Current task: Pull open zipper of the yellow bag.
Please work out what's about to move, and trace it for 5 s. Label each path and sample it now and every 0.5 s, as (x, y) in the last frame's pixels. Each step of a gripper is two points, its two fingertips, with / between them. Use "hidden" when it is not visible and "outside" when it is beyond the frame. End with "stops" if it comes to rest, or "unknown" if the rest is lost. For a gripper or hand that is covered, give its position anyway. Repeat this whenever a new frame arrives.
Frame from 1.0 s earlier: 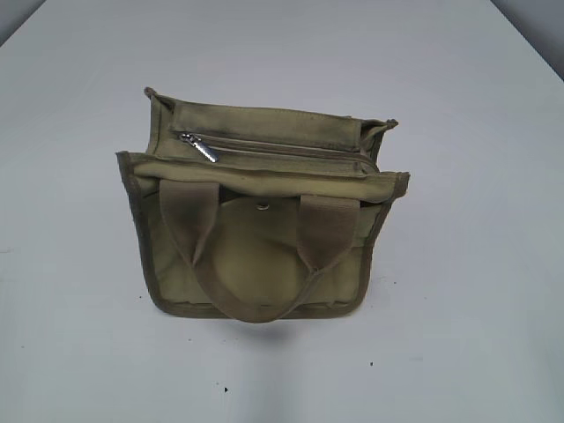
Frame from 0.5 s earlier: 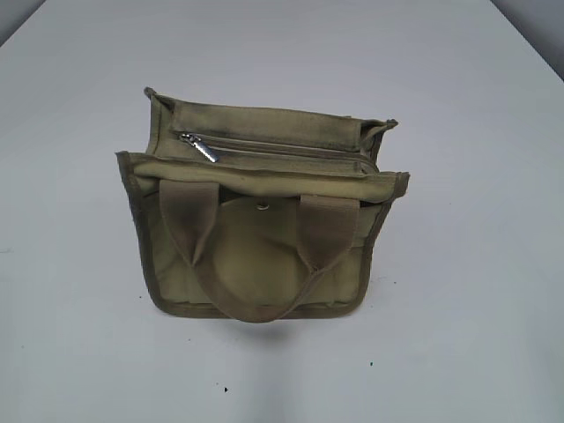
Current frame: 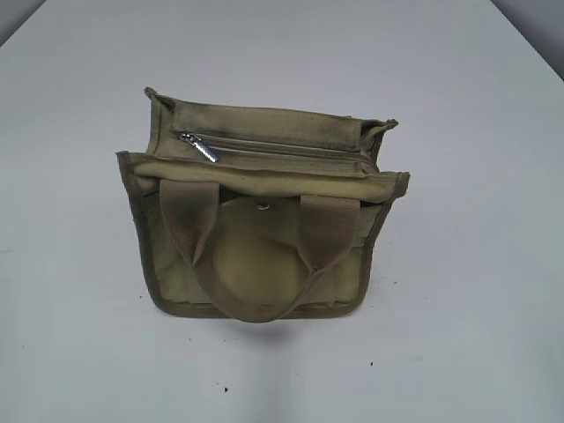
silver zipper pull: (200, 147) (200, 147) (200, 147) (200, 147) (199, 146) (203, 143) (205, 141) (208, 143) (256, 146) (318, 146) hidden
robot's left gripper: outside outside outside (26, 121)/(44, 108) (162, 126)/(180, 114) (195, 121)/(213, 105) (207, 110)/(209, 108) (208, 111)/(210, 109) (211, 114)/(213, 112) (210, 107)/(212, 106) (200, 111)/(211, 101)
robot's right gripper: outside outside outside (554, 196)/outside (404, 123)/(447, 89) (245, 114)/(275, 74) (183, 135)/(201, 102) (206, 154)/(214, 135) (238, 160)/(238, 160) (405, 147)/(405, 147) (418, 140)/(433, 134)

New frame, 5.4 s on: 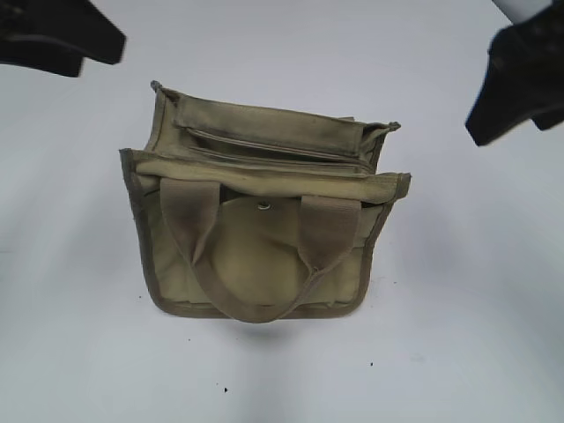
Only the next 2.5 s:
robot's left gripper: (85, 66)/(121, 55) outside stops
robot's right gripper: (472, 139)/(524, 121) outside outside outside stops

